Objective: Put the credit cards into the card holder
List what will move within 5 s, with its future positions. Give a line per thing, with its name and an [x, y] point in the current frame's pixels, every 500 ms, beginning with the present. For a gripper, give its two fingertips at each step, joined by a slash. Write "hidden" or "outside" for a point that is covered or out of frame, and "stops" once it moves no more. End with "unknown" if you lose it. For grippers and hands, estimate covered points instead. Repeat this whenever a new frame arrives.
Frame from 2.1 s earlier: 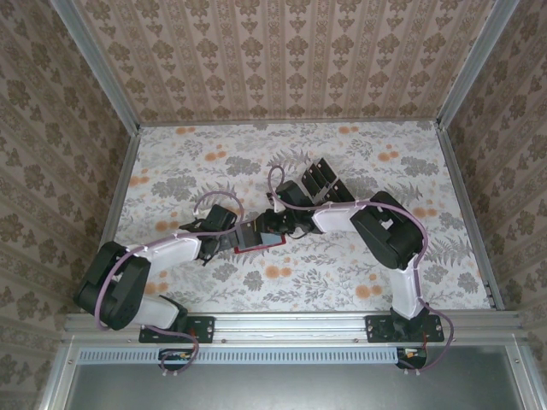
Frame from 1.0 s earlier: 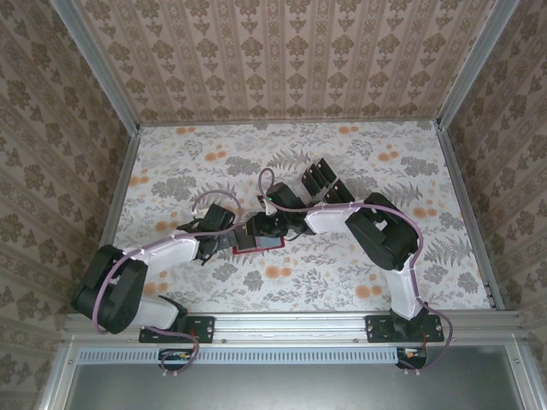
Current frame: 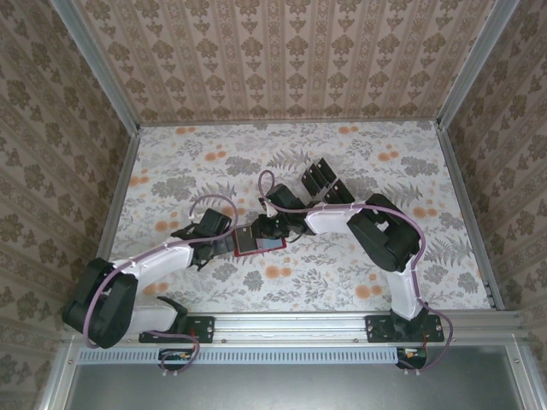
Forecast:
robot's left gripper: [197, 247]/[226, 240] [198, 249]/[227, 242] [196, 249]/[225, 242] [196, 253]/[225, 246] [197, 253]/[226, 246] [197, 253]/[226, 246] [197, 252]/[227, 246] [186, 247]/[215, 237] [189, 244]/[218, 234] [196, 242]/[225, 234] [200, 241]/[230, 233]
robot's right gripper: [252, 234]/[255, 234] [251, 235]/[256, 236] [254, 235]/[260, 236] [253, 241]/[259, 242] [251, 244]/[257, 244] [248, 245]/[254, 245] [244, 245]/[250, 245] [245, 231]/[255, 230] [255, 234]/[265, 232] [267, 230]/[278, 227] [272, 225]/[284, 222]

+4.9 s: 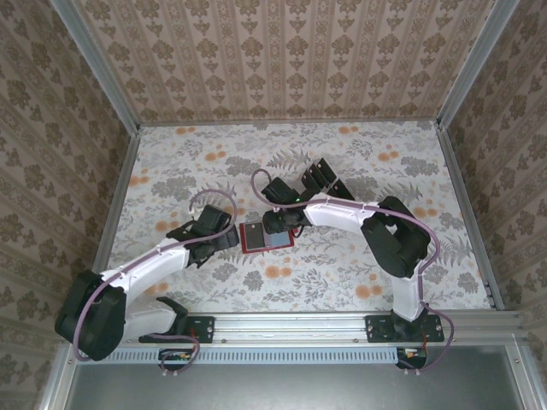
robot's left gripper: [200, 241]/[229, 233] [204, 240]/[234, 234] [208, 241]/[237, 235] [209, 240]/[239, 235] [217, 238]/[246, 233] [228, 243]/[256, 242] [237, 238]/[266, 238] [236, 239]/[265, 239] [235, 239]/[264, 238] [235, 239]/[264, 238] [222, 234]/[252, 232]
robot's right gripper: [271, 225]/[282, 222] [276, 228]/[287, 225] [275, 226]/[286, 223] [272, 225]/[283, 223] [265, 228]/[276, 227] [261, 227]/[273, 228] [260, 226]/[272, 227] [262, 224]/[273, 226] [272, 220]/[284, 222] [270, 223]/[282, 226] [254, 223]/[267, 225]

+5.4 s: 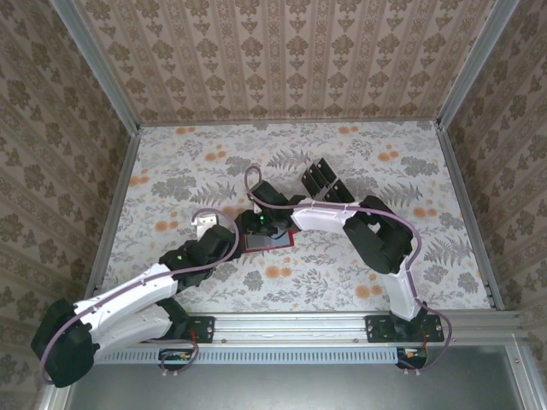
black credit card: [334, 202] [334, 202] [334, 202] [334, 202] [334, 202] [333, 202] [329, 201] [325, 197] [315, 194] [296, 212] [278, 231]
robot's left gripper: [203, 241]/[234, 237] [202, 240]/[232, 235] [204, 240]/[234, 234] [205, 241]/[235, 236] [208, 240]/[238, 235] [208, 240]/[238, 235] [209, 240]/[238, 234] [209, 240]/[238, 234] [210, 239]/[240, 235] [212, 238]/[242, 235] [220, 233]/[249, 233]
robot's right gripper: [238, 229]/[251, 230] [239, 231]/[252, 232] [258, 194]/[271, 195] [309, 186]/[320, 183] [328, 196]/[339, 193] [333, 200]/[343, 197] [333, 200]/[337, 199] [333, 197]/[333, 197] [309, 189]/[309, 189] [273, 220]/[273, 220] [279, 228]/[279, 228]

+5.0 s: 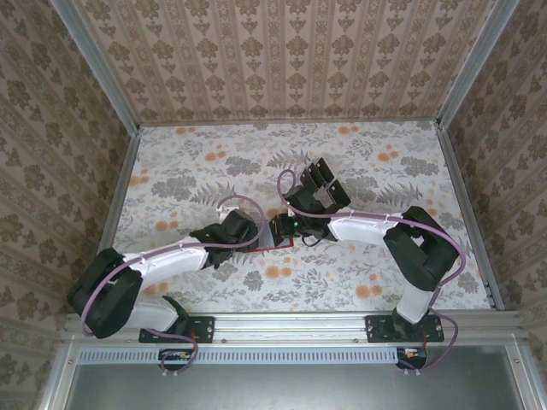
black credit card: [278, 231] [277, 230] [276, 228] [274, 225] [271, 225] [268, 225] [268, 228] stops
robot's left gripper: [220, 233]/[249, 233] [218, 234]/[248, 233] [215, 236]/[245, 233] [215, 237]/[244, 234] [215, 237]/[243, 234] [215, 237]/[244, 234] [215, 237]/[244, 234] [215, 237]/[244, 234] [215, 237]/[244, 234] [213, 238]/[242, 235] [204, 239]/[233, 234]
robot's right gripper: [279, 228]/[279, 228] [279, 228]/[279, 228] [280, 224]/[280, 224] [275, 221]/[275, 221] [273, 221]/[273, 221] [271, 223]/[271, 223] [272, 228]/[272, 228] [272, 231]/[272, 231] [268, 230]/[268, 230] [260, 227]/[266, 229] [263, 227]/[271, 228]

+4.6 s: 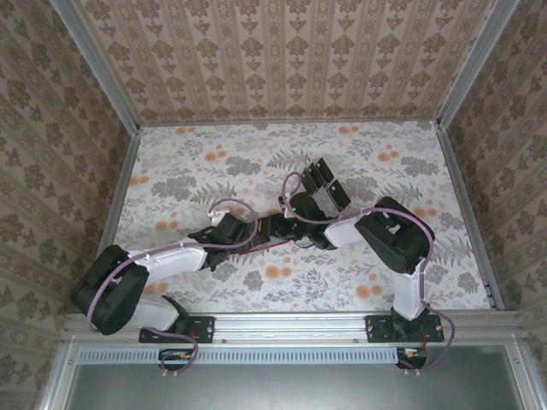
black credit card: [263, 231] [268, 229] [262, 234] [259, 236] [259, 236] [258, 237] [255, 239] [253, 239] [250, 243] stops
robot's left gripper: [212, 239]/[241, 236] [203, 240]/[233, 235] [204, 245]/[233, 240] [205, 244]/[234, 240] [205, 244]/[234, 239] [205, 243]/[234, 239] [205, 243]/[234, 238] [205, 243]/[234, 238] [201, 240]/[230, 234] [199, 237]/[228, 230] [211, 244]/[237, 236]
robot's right gripper: [260, 227]/[267, 229] [264, 227]/[272, 228] [268, 230]/[270, 230] [257, 233]/[265, 234] [265, 227]/[272, 227] [263, 233]/[269, 234] [261, 236]/[264, 236] [255, 236]/[262, 237] [247, 238]/[259, 239] [246, 235]/[258, 236] [268, 225]/[284, 219]

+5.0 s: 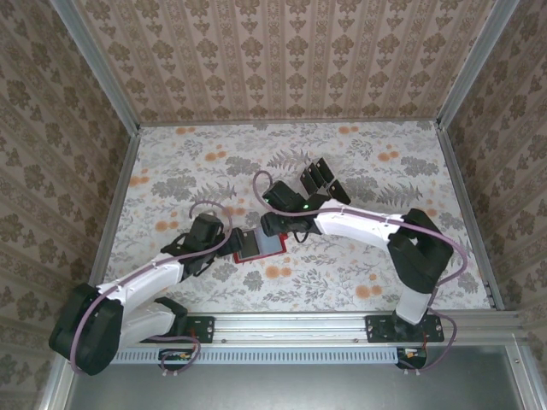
red card holder: [259, 243] [259, 243] [259, 243] [259, 243] [258, 243] [258, 243] [259, 243] [266, 241] [276, 239] [283, 237] [282, 237]
robot's left gripper: [211, 244]/[237, 236] [212, 245]/[238, 235] [215, 244]/[241, 235] [222, 243]/[248, 235] [230, 241]/[255, 235] [232, 241]/[257, 235] [232, 241]/[258, 235] [245, 230]/[270, 227] [266, 227]/[291, 226] [279, 232]/[304, 231] [270, 224]/[295, 222]
robot's right gripper: [268, 225]/[284, 219] [279, 231]/[289, 226] [285, 228]/[286, 228] [288, 233]/[288, 233] [283, 232]/[283, 232] [282, 232]/[282, 232] [280, 236]/[280, 236] [279, 236]/[279, 236] [296, 226]/[296, 226] [310, 231]/[310, 231] [307, 228]/[307, 228]

